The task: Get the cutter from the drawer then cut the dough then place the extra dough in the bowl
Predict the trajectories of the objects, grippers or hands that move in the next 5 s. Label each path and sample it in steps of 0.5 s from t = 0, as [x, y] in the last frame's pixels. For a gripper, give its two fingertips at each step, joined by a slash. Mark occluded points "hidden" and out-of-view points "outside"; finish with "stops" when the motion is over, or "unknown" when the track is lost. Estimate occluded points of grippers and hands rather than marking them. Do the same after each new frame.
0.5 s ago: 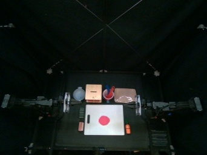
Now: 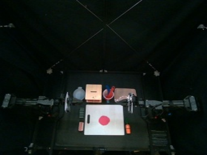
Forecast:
left gripper: [83, 102]/[83, 101] [85, 101]/[85, 100] [86, 99]/[86, 98] [88, 100]/[88, 99] [92, 104]/[91, 103] [94, 106]/[93, 105] [94, 105]/[92, 103] [94, 103]/[92, 101] stops
right gripper: [116, 102]/[116, 103] [107, 99]/[107, 100] [98, 97]/[99, 98] [93, 96]/[94, 96] stops

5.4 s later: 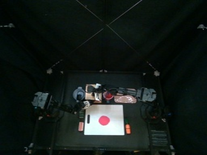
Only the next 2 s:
wooden drawer with red front: [94, 96] [94, 98] [94, 99] [93, 102] [93, 103]
left gripper: [94, 102]/[93, 102] [94, 104]/[93, 103] [94, 105]/[93, 105] [94, 108]/[92, 107] [93, 109]/[92, 109]

